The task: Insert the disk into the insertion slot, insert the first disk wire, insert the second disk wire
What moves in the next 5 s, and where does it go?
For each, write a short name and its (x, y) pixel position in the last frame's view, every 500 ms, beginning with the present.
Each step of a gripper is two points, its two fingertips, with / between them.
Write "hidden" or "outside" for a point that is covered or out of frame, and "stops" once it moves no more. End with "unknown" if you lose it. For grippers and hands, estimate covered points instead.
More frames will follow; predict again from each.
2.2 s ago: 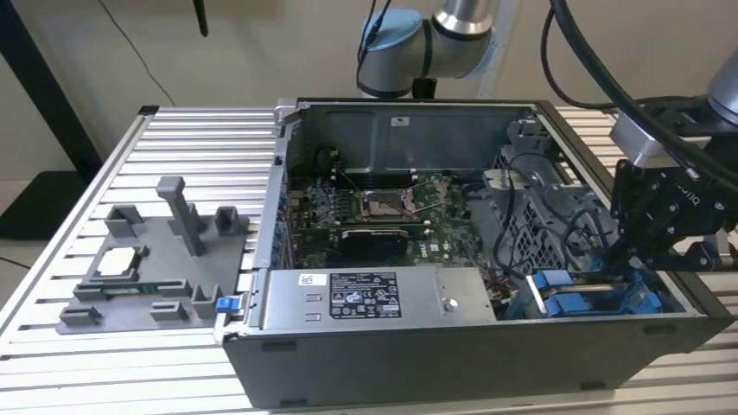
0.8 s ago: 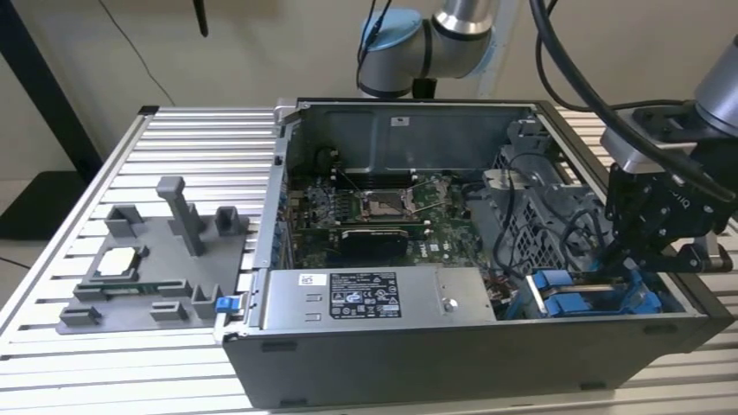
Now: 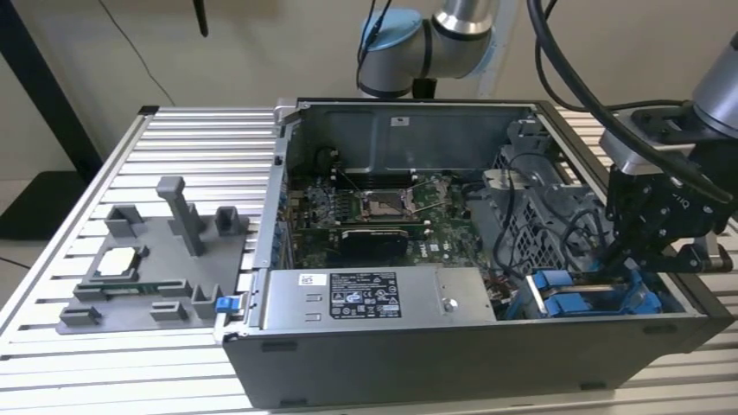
gripper: (613, 271)/(613, 271) (611, 271)/(611, 271) (609, 274)/(609, 274) (595, 230)/(641, 299) (603, 217)/(651, 286) (607, 208)/(658, 277) (608, 206)/(659, 276) (608, 205)/(660, 275) (610, 203)/(662, 273) (617, 200)/(670, 270) (628, 200)/(683, 269)

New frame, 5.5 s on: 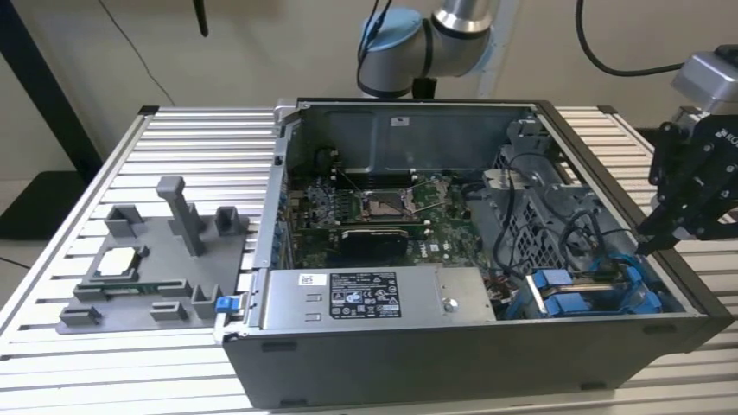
black disk power cable: (597, 233) (597, 233) (597, 233) (597, 233) (597, 233) (597, 232) (596, 231) (593, 228) (585, 223) (577, 218) (566, 214)
gripper: (637, 200)/(694, 269) (639, 199)/(696, 268) (639, 200)/(695, 270) (636, 202)/(691, 272) (635, 205)/(688, 275) (632, 206)/(683, 277) (644, 247)/(644, 247) (642, 244)/(642, 244) (631, 237)/(631, 237) (616, 233)/(616, 233) (598, 229)/(598, 229)

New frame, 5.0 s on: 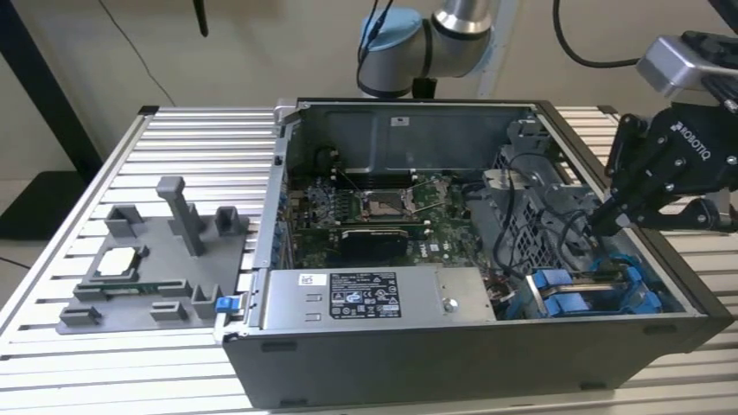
black disk power cable: (566, 214) (560, 215) (559, 218) (559, 222) (560, 224) (562, 226) (563, 227) (564, 229) stops
gripper: (598, 229)/(598, 229) (586, 230)/(586, 230) (586, 236)/(586, 236) (588, 244)/(588, 244) (594, 249)/(594, 249) (595, 253)/(595, 253) (595, 253)/(595, 253) (595, 255)/(595, 255) (594, 260)/(594, 260) (594, 263)/(594, 263) (594, 266)/(594, 266)

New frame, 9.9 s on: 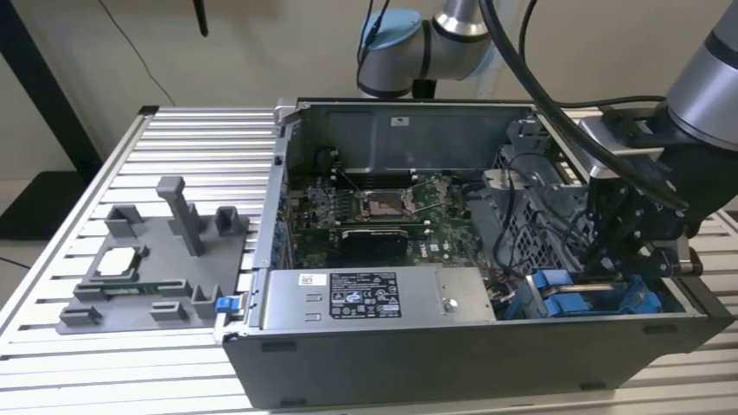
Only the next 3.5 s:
gripper: (592, 268)/(592, 268) (592, 270)/(592, 270) (591, 273)/(591, 273) (584, 222)/(626, 294) (593, 208)/(638, 281) (601, 195)/(649, 268) (607, 184)/(658, 258) (610, 179)/(662, 253)

